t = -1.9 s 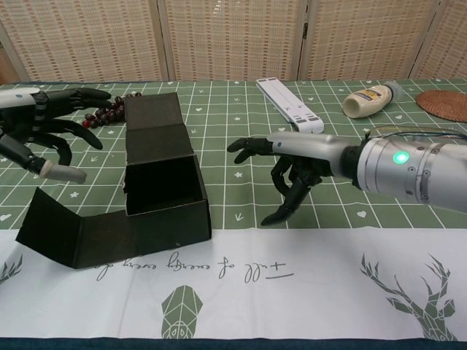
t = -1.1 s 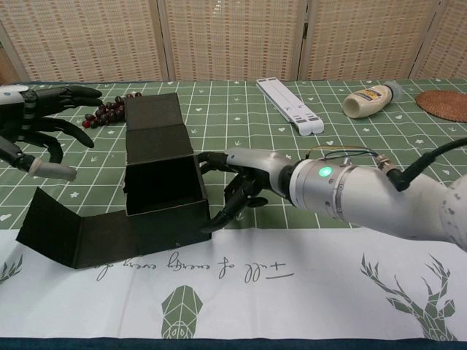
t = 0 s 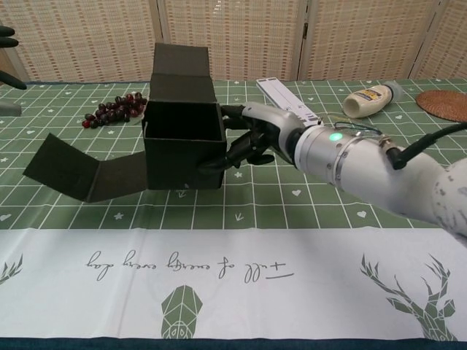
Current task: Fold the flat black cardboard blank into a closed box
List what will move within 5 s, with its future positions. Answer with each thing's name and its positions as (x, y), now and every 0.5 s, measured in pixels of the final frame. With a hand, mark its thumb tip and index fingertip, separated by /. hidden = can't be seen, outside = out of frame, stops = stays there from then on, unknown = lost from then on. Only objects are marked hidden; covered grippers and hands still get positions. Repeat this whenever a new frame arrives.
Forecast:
black cardboard box: (162, 137) (184, 88) (179, 84) (182, 87) (182, 93) (179, 113) (176, 117) (175, 129) (174, 153) (183, 174) (191, 178)
left robot hand: (21, 111)/(15, 31) (19, 108)/(10, 29) (60, 113)/(42, 28) (94, 100)/(71, 5) (121, 93)/(91, 0) (127, 110)/(145, 5) (125, 122)/(149, 46) (135, 150)/(163, 88) (144, 187)/(174, 139) (151, 216)/(181, 170) (151, 224)/(178, 175)
right robot hand: (198, 168)/(208, 111) (221, 123)/(239, 73) (217, 123)/(239, 76) (206, 130)/(229, 83) (204, 141)/(223, 92) (198, 157)/(213, 102) (196, 161)/(208, 104) (192, 175)/(202, 113) (195, 191)/(197, 132) (206, 211)/(203, 152) (212, 219)/(211, 158)

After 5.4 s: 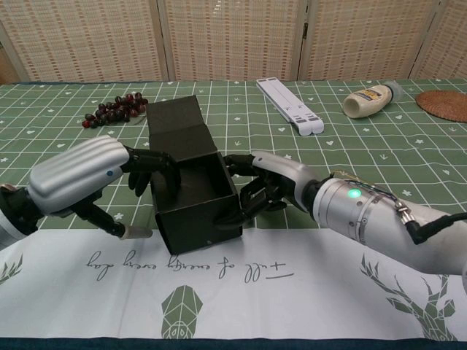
black cardboard box: (193, 179) (192, 181) (192, 182) (191, 185) (192, 186) (190, 187) (193, 188) (191, 190) (191, 189) (196, 167) (196, 152)
left robot hand: (152, 233)/(180, 185) (149, 230)/(177, 182) (150, 238)/(175, 179) (154, 243)/(181, 181) (158, 245)/(185, 182) (147, 246)/(174, 181) (149, 248)/(176, 184) (153, 257)/(182, 200) (161, 249)/(182, 194) (147, 231)/(182, 157) (112, 195)/(155, 117)
right robot hand: (214, 224)/(212, 161) (214, 227)/(211, 163) (215, 230)/(211, 165) (214, 233)/(210, 167) (216, 236)/(211, 169) (213, 236)/(209, 170) (215, 238)/(211, 171) (215, 239)/(212, 172) (213, 238)/(212, 172) (217, 214)/(220, 152) (213, 197)/(218, 139)

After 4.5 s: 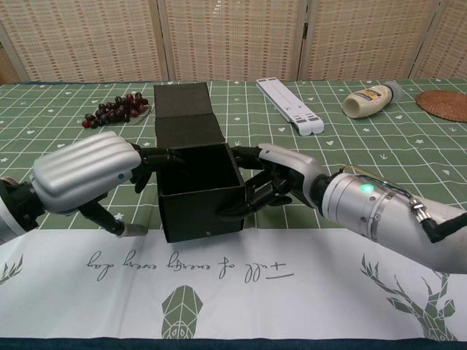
black cardboard box: (196, 167) (196, 152) (187, 162) (187, 165) (188, 165) (188, 165) (192, 165) (193, 161) (187, 148) (201, 149) (194, 174)
left robot hand: (147, 231)/(182, 157) (112, 195)/(155, 117) (93, 191)/(128, 110) (95, 203)/(126, 111) (127, 217)/(152, 139) (153, 216)/(165, 149) (171, 211)/(173, 152) (173, 208)/(174, 148) (147, 207)/(161, 128) (154, 231)/(175, 141) (163, 225)/(164, 145)
right robot hand: (217, 214)/(220, 152) (213, 197)/(218, 139) (207, 206)/(213, 144) (233, 183)/(231, 117) (268, 131)/(259, 60) (288, 111)/(274, 38) (302, 126)/(288, 56) (305, 141)/(297, 81) (255, 150)/(257, 96) (215, 114)/(213, 63) (167, 118)/(166, 60)

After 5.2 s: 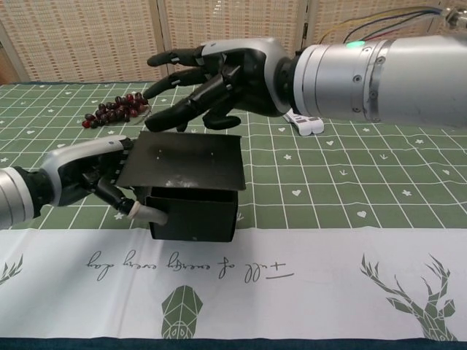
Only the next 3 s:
black cardboard box: (188, 186) (188, 191) (181, 196) (180, 195) (184, 189) (190, 185) (193, 185)
left robot hand: (166, 219)/(157, 146) (162, 211)/(159, 151) (138, 214)/(146, 143) (96, 182)/(105, 103) (78, 158)/(84, 75) (46, 146)/(51, 56) outside
right robot hand: (146, 124)/(147, 62) (173, 168)/(148, 87) (185, 190)/(144, 107) (199, 202)/(148, 134) (208, 199)/(166, 149) (249, 162)/(217, 122) (380, 134)/(351, 91)

